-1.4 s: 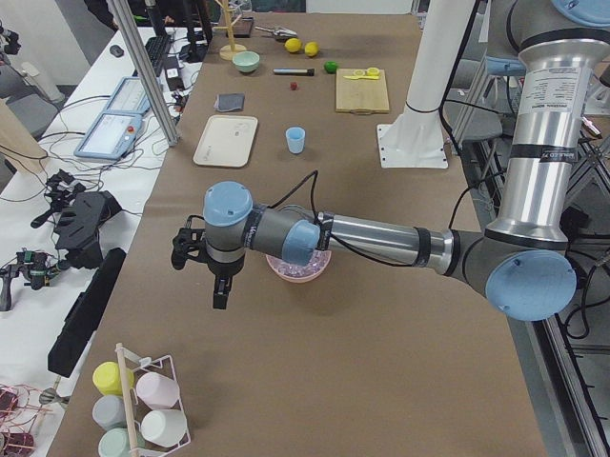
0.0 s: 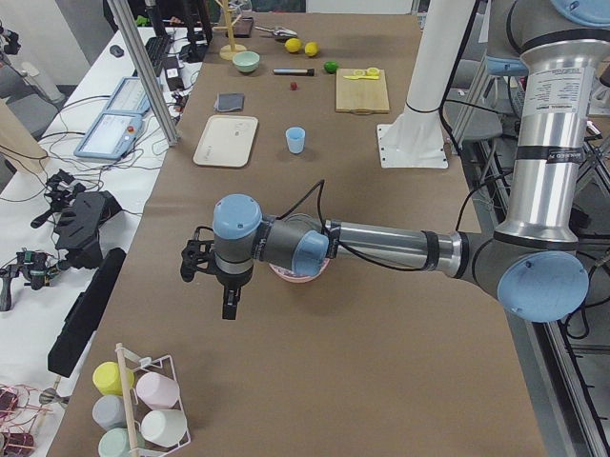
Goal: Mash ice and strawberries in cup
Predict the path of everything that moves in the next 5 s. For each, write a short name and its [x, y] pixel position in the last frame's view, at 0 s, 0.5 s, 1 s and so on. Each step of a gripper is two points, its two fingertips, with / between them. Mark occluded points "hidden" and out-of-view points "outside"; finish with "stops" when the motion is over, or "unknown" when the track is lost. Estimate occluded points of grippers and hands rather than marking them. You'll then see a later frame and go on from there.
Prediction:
robot's left gripper: [231, 314]/[236, 281] [231, 314]/[237, 281] [232, 315]/[237, 282] [233, 316]/[238, 283] [232, 316]/[237, 283] [231, 312]/[237, 279] [230, 309]/[237, 276] [231, 309]/[238, 276] [232, 295]/[237, 263] [243, 273]/[244, 243] [270, 254]/[268, 227]

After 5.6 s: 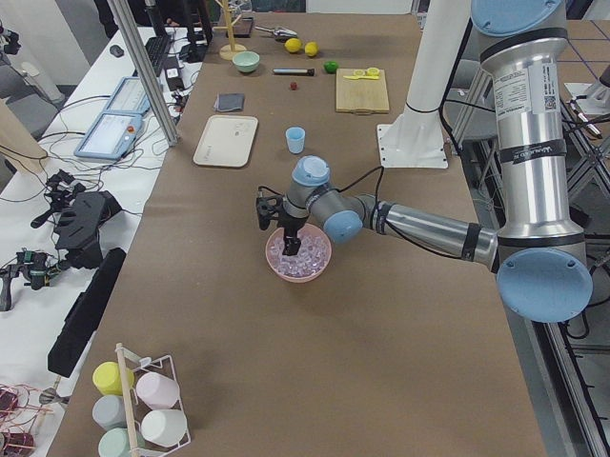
clear ice cube: [302, 269] [302, 269] [302, 269] [302, 269] [302, 269] [302, 269] [302, 269] [302, 269] [302, 269] [297, 259] [290, 247]
robot's left gripper: [285, 254]/[280, 229] [294, 259]/[288, 235] [298, 261]/[293, 239] [297, 265]/[294, 247] [297, 267]/[294, 251] [298, 267]/[295, 251] [300, 267]/[297, 252] [299, 270]/[297, 256] [299, 269]/[297, 258] [297, 264]/[296, 256] [290, 257]/[289, 248]

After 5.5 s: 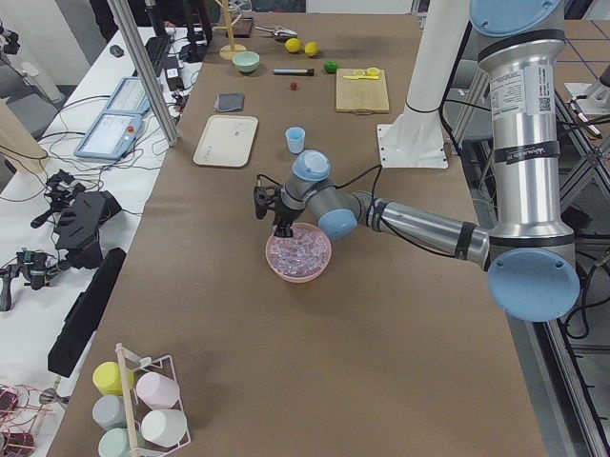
clear ice cube: [283, 236] [270, 181] [271, 147] [279, 136] [286, 135] [292, 134] hidden hidden hidden hidden hidden
robot's left gripper: [277, 235]/[276, 226] [259, 182]/[258, 173] [267, 145]/[266, 137] [275, 133]/[275, 126] [286, 131]/[286, 124] [292, 132]/[292, 126] [293, 135]/[293, 128] [295, 134]/[295, 124] [291, 131]/[291, 112] [275, 134]/[274, 115] [263, 163]/[259, 144]

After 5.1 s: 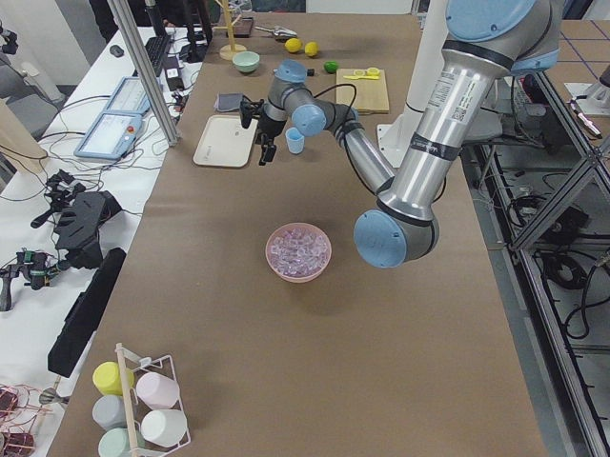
robot's left gripper: [261, 165]/[258, 146] [262, 173]/[261, 154] [275, 208]/[274, 187] [288, 231]/[283, 210] [295, 240]/[285, 218] [303, 244]/[292, 223] [309, 245]/[298, 224] [313, 248]/[302, 228] [314, 249]/[305, 233] [318, 250]/[308, 233] [321, 250]/[312, 234]
robot's right gripper: outside outside outside outside [298, 0]/outside [299, 3]/outside stops

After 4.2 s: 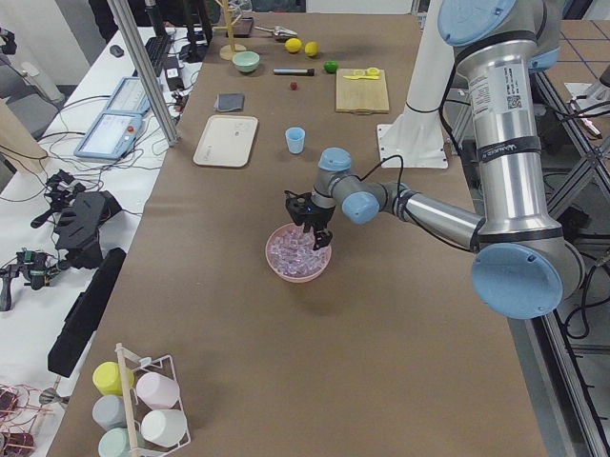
clear ice cube: [322, 248] [323, 248] [324, 247] [324, 247] [320, 245] [305, 231] [285, 210] [283, 178] [289, 141] [294, 134] [298, 134]
robot's left gripper: [315, 250]/[306, 234] [320, 250]/[310, 233] [323, 250]/[313, 234] [323, 248]/[316, 236] [318, 247]/[315, 242] [306, 247]/[303, 242] [282, 221]/[280, 216] [267, 159]/[266, 153] [283, 136]/[282, 131] [289, 133]/[288, 128] [296, 134]/[295, 129]

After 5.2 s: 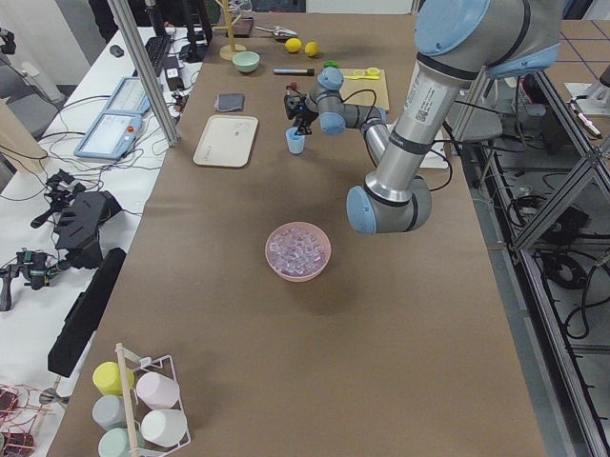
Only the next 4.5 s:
robot's left gripper: [296, 134]/[295, 128] [292, 138]/[288, 119] [277, 163]/[276, 144] [280, 217]/[282, 197] [288, 246]/[291, 224] [287, 255]/[291, 235] [290, 257]/[293, 240] [290, 258]/[293, 242] stops

